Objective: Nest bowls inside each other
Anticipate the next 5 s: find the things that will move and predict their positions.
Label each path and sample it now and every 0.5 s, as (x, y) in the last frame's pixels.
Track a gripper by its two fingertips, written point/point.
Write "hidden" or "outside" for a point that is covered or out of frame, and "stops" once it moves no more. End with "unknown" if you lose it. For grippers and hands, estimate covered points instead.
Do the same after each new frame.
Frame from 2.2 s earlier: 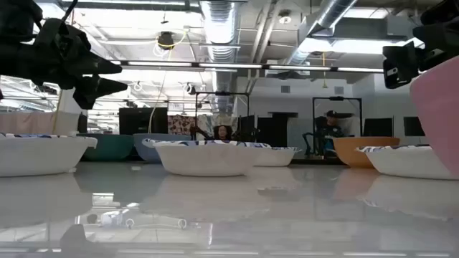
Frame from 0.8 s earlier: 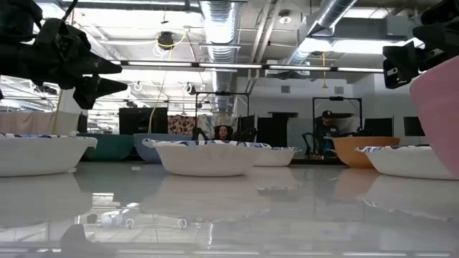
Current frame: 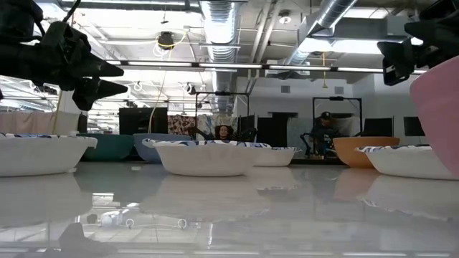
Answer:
white paper bowl with blue pattern: (207, 157) (207, 157) (207, 157) (207, 157) (207, 157) (207, 157) (207, 157) (212, 147) (206, 149) (199, 156) (198, 157)
robot's left gripper: (126, 89)/(123, 75) (128, 81)/(125, 65) (124, 50)/(122, 34) (114, 32)/(113, 18) (106, 37)/(104, 24) (102, 41)/(100, 28) (102, 42)/(102, 31) (102, 42)/(102, 31) (102, 43)/(102, 32) (102, 43)/(102, 32) (95, 48)/(95, 38)
robot's right gripper: (404, 30)/(376, 50) outside/(365, 21) outside (310, 5)/(312, 17) (262, 25)/(265, 30) (235, 70)/(248, 80) (245, 133)/(261, 138) (250, 151)/(263, 154) (253, 154)/(254, 154) (248, 116)/(248, 116) (245, 122)/(251, 125)

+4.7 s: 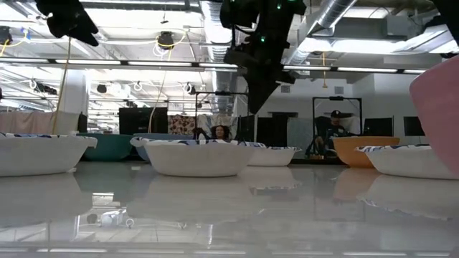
white paper bowl with blue pattern: (198, 157) (198, 157) (198, 157) (199, 157) (202, 156) (193, 137) (226, 120) (256, 133) (255, 150) (251, 149) (251, 149)
white paper bowl with blue pattern: (265, 156) (265, 156) (265, 156) (265, 156) (265, 156) (265, 156) (265, 156) (261, 156) (253, 156) (248, 156) (248, 156)
robot's right gripper: (253, 114)/(253, 114) (230, 115)/(241, 122) (234, 138)/(248, 144) (231, 145)/(244, 151) (238, 152)/(245, 156) (228, 137)/(229, 138) (265, 96)/(266, 96) (288, 136)/(289, 137) (276, 134)/(284, 138) (282, 106)/(292, 114) (339, 110)/(338, 114)

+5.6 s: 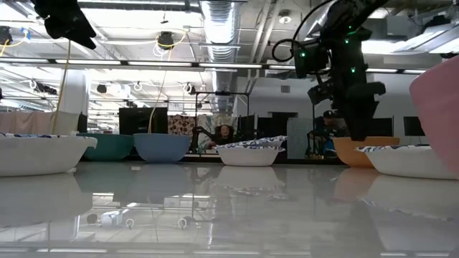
white paper bowl with blue pattern: (419, 161) (419, 161) (419, 161) (417, 161) (395, 157) (320, 140) (269, 122) (247, 123) (249, 134) (249, 149) (249, 149)
robot's left gripper: (97, 48)/(96, 38) (97, 48)/(97, 38) (97, 48)/(96, 38) (97, 48)/(97, 39) (97, 48)/(97, 39) (97, 48)/(97, 39) (97, 48)/(97, 39) (97, 48)/(97, 39) (97, 48)/(97, 39) (93, 59)/(88, 49) (84, 104)/(84, 98)
robot's right gripper: (364, 142)/(357, 142) (367, 147)/(359, 146) (374, 143)/(363, 143) (375, 152)/(366, 153) (371, 153)/(371, 153) (295, 110)/(296, 110) (269, 94)/(269, 94) (267, 123)/(268, 123) (274, 123)/(278, 125) (255, 106)/(261, 112) (250, 104)/(255, 110)

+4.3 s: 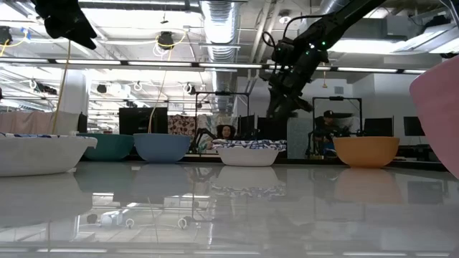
white paper bowl with blue pattern: (30, 154) (30, 154) (30, 154) (30, 154) (37, 153) (71, 150) (134, 109) (204, 59) (199, 40) (205, 35) (205, 35)
robot's left gripper: (97, 48)/(97, 39) (80, 100)/(77, 95) (72, 127)/(71, 124) (67, 142)/(58, 141) (56, 156)/(51, 156) (85, 155)/(85, 155) (166, 126)/(167, 126) (183, 61)/(183, 61) (176, 44)/(177, 44) (183, 45)/(184, 45) (183, 45)/(183, 45)
robot's right gripper: (264, 114)/(270, 120) (251, 104)/(256, 110) (249, 103)/(254, 110) (250, 104)/(255, 111) (249, 104)/(253, 110) (259, 96)/(264, 103) (274, 87)/(280, 91) (262, 64)/(269, 64) (263, 56)/(270, 55) (253, 26)/(259, 33) (237, 24)/(247, 34)

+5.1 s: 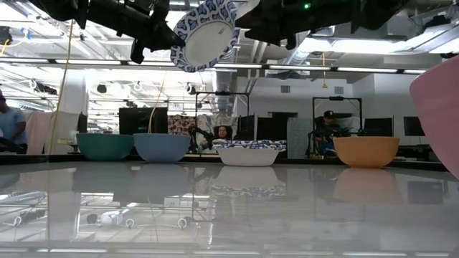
white paper bowl with blue pattern: (205, 35) (205, 35) (206, 44) (221, 68) (241, 102) (245, 135) (247, 140) (247, 143) stops
pink bowl: (445, 116) (445, 116) (445, 116) (445, 116) (445, 116) (445, 116) (438, 117) stops
robot's left gripper: (183, 45)/(183, 45) (183, 45)/(184, 45) (182, 47)/(183, 46) (181, 57)/(186, 51) (177, 65)/(185, 56) (174, 74)/(181, 66) (173, 75)/(180, 67) (173, 76)/(180, 68) (172, 78)/(178, 70) (171, 79)/(178, 71) (189, 79)/(196, 72)
robot's right gripper: (235, 23)/(245, 34) (224, 24)/(234, 34) (230, 37)/(231, 38) (248, 69)/(248, 69) (268, 101)/(268, 101) (269, 132)/(269, 132) (268, 140)/(272, 144) (265, 136)/(274, 145) (266, 130)/(276, 138) (265, 123)/(275, 128) (255, 90)/(264, 94)

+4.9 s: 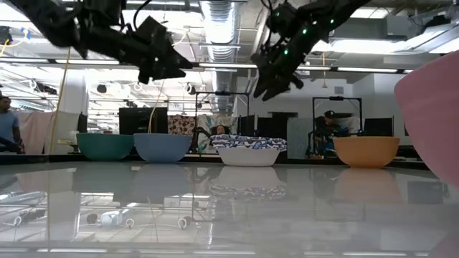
orange bowl: (366, 151) (366, 151) (366, 151) (366, 151) (366, 151) (366, 151) (366, 151) (368, 144) (342, 128) (290, 100) (263, 77)
robot's left gripper: (185, 74)/(191, 67) (210, 113)/(213, 111) (214, 135)/(214, 135) (214, 103)/(214, 103) (187, 50)/(187, 50) (147, 37)/(146, 29) (140, 47)/(139, 34) (138, 50)/(137, 38) stops
robot's right gripper: (254, 95)/(262, 98) (265, 95)/(274, 97) (267, 96)/(276, 98) (282, 118)/(290, 119) (319, 112)/(324, 112) (343, 116)/(353, 114) (354, 141)/(363, 137) (362, 153)/(363, 152) (325, 130)/(326, 130) (273, 94)/(273, 94) (259, 78)/(259, 78)

